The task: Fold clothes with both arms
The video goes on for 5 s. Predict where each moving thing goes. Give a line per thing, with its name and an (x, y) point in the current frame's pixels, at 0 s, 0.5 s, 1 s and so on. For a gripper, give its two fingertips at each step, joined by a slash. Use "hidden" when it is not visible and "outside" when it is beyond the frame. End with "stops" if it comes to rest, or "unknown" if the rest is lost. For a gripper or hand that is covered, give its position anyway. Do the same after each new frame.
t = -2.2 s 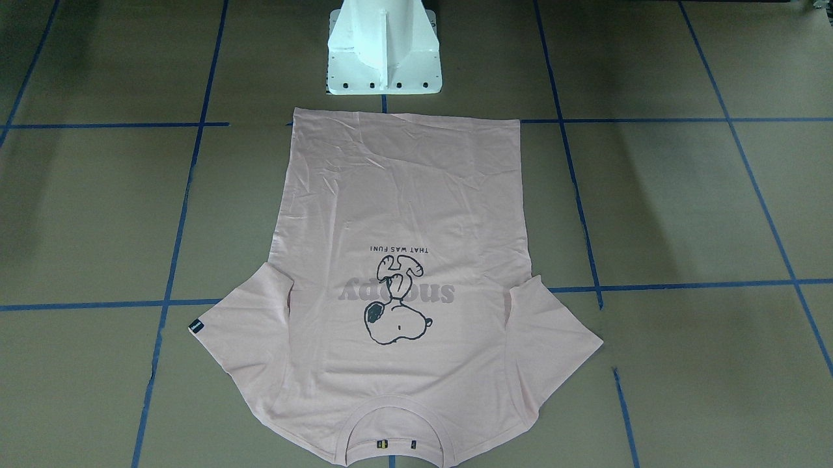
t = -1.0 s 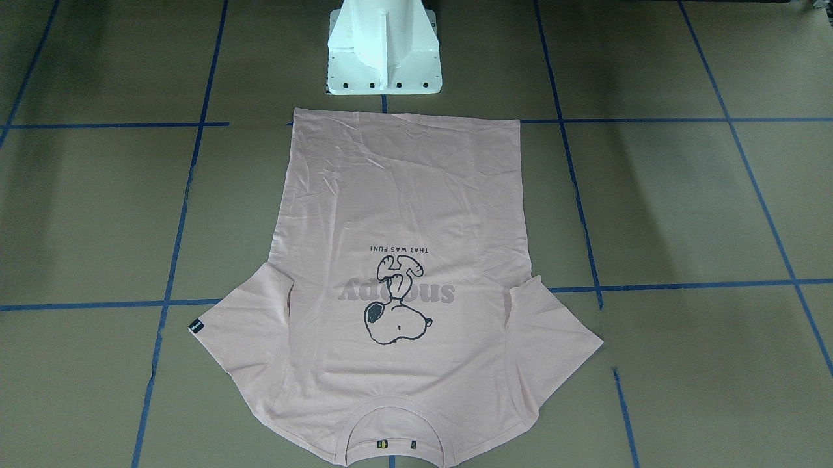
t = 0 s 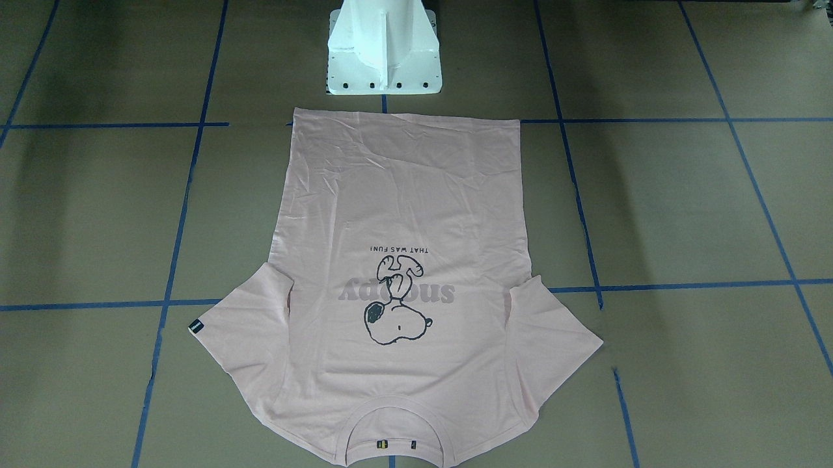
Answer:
robot's right gripper: outside outside (141, 332)/(79, 335) (196, 335)/(155, 335) (200, 334)/(170, 333) (205, 331)/(176, 330) (207, 332)/(180, 332) (207, 337)/(180, 336) (204, 337)/(186, 336) (205, 336)/(190, 336) (207, 333)/(206, 333)

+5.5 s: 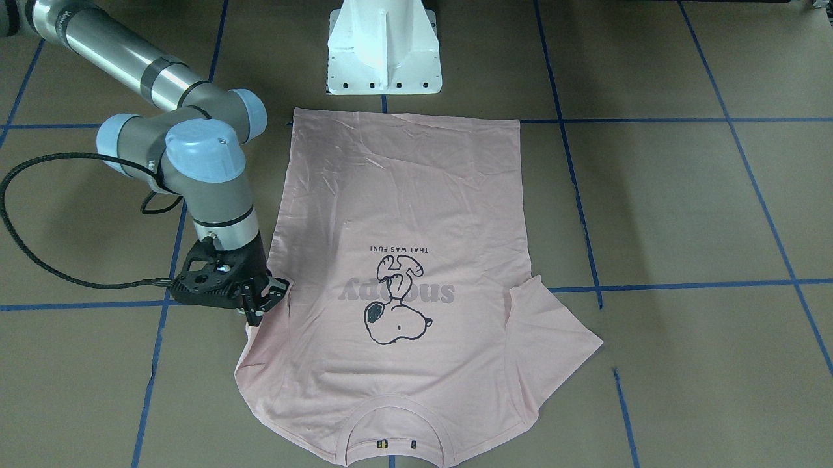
robot's left gripper: outside outside outside outside outside (828, 272)/(772, 246) (709, 308)/(665, 296) (648, 336)/(613, 331) (618, 337)/(590, 335) (611, 345)/(585, 343) (607, 347)/(583, 345)
robot's right gripper: (258, 324)/(256, 324) (308, 335)/(307, 335) (320, 339)/(314, 338) (323, 347)/(279, 345) (213, 327)/(148, 338) (27, 292)/outside outside stops

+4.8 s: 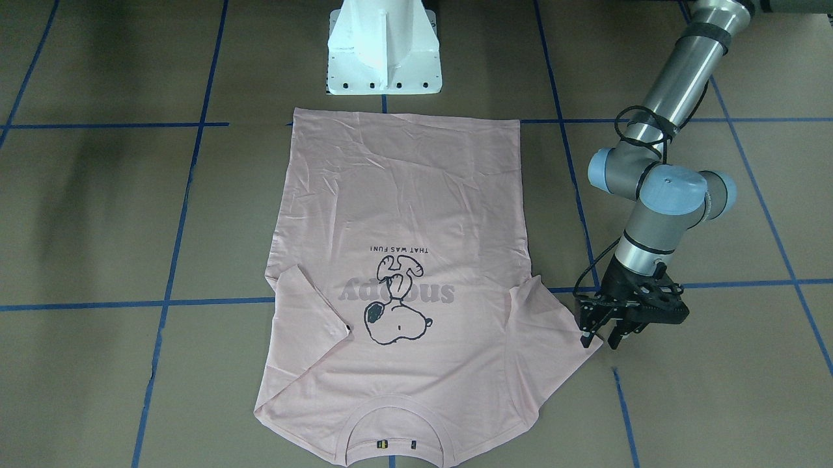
robot's left gripper: (609, 347)/(584, 345) (603, 346)/(581, 344) (592, 346)/(589, 345) (572, 342)/(572, 342) (515, 332)/(514, 332) (484, 344)/(484, 344) (493, 333)/(466, 333) (516, 275)/(463, 267) (535, 210)/(485, 196) (536, 157)/(493, 145) (528, 146)/(497, 140)
robot's right gripper: outside outside outside outside outside outside outside (75, 219)/(13, 232) (213, 130)/(163, 137) (275, 96)/(231, 97) (285, 90)/(242, 92)

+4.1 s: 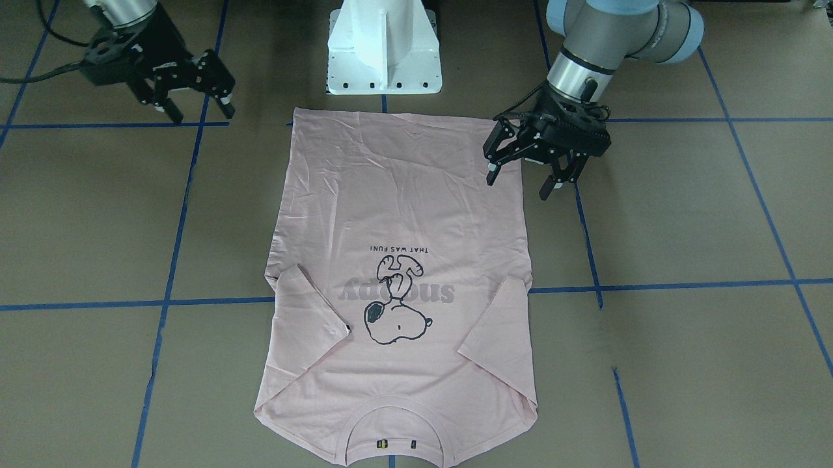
robot's left gripper: (539, 196)/(491, 182) (534, 152)/(492, 141) (527, 145)/(498, 140) (522, 135)/(497, 131) (527, 132)/(505, 130) (523, 129)/(504, 127) (522, 128)/(504, 126) (520, 128)/(504, 127) (520, 129)/(505, 127) (514, 127)/(509, 127) (507, 125)/(507, 125)
robot's right gripper: (233, 116)/(185, 121) (280, 93)/(236, 94) (286, 90)/(243, 92) (287, 90)/(244, 92) (287, 91)/(244, 92) (287, 91)/(244, 93) (287, 91)/(244, 93) (287, 92)/(244, 93) (288, 92)/(245, 93) (288, 92)/(245, 94) (306, 112)/(267, 111)

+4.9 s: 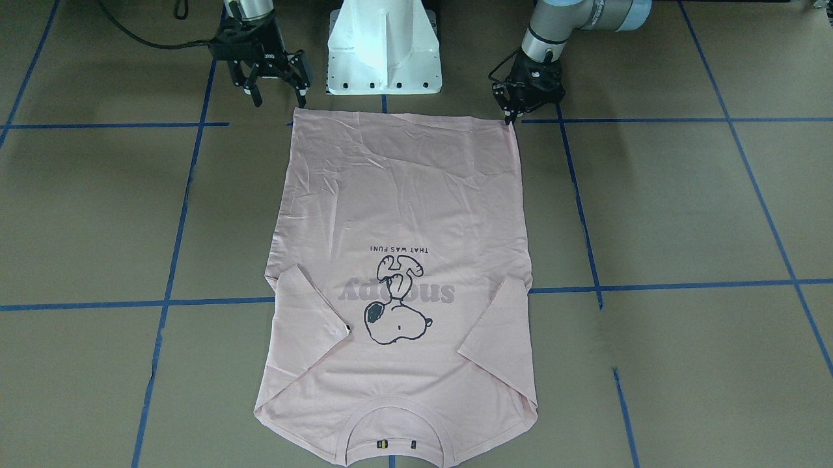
pink Snoopy T-shirt: (400, 287) (400, 287) (400, 287) (400, 287) (400, 287) (400, 287) (396, 238) (392, 177) (397, 197) (404, 229) (407, 249)
robot's left gripper: (508, 125)/(507, 125) (503, 124)/(503, 124) (501, 123)/(501, 123) (501, 123)/(501, 123) (501, 123)/(500, 123) (500, 122)/(499, 122) (489, 77)/(489, 77) outside (487, 47)/(486, 47) (519, 167)/(518, 167) (536, 245)/(536, 245)
robot's right gripper: (302, 107)/(261, 107) (313, 118)/(286, 115) (309, 116)/(289, 113) (307, 118)/(287, 114) (304, 119)/(292, 117) (300, 116)/(299, 116) (293, 79)/(293, 79) (254, 11)/(253, 11) (260, 42)/(260, 42) (275, 172)/(274, 172) (284, 263)/(284, 262)

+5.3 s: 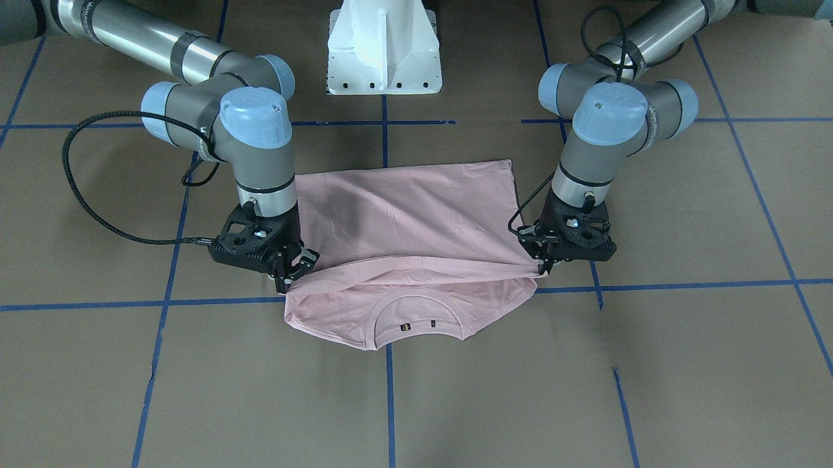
robot's left gripper: (543, 272)/(542, 272) (547, 280)/(546, 280) (547, 275)/(531, 273) (548, 219)/(504, 211) (515, 175)/(483, 171) (521, 171)/(492, 169) (518, 171)/(494, 169) (514, 168)/(492, 167) (507, 168)/(498, 167) (511, 170)/(511, 170) (550, 204)/(550, 204)
robot's right gripper: (284, 292)/(284, 291) (276, 301)/(276, 301) (285, 302)/(261, 299) (284, 281)/(231, 279) stops

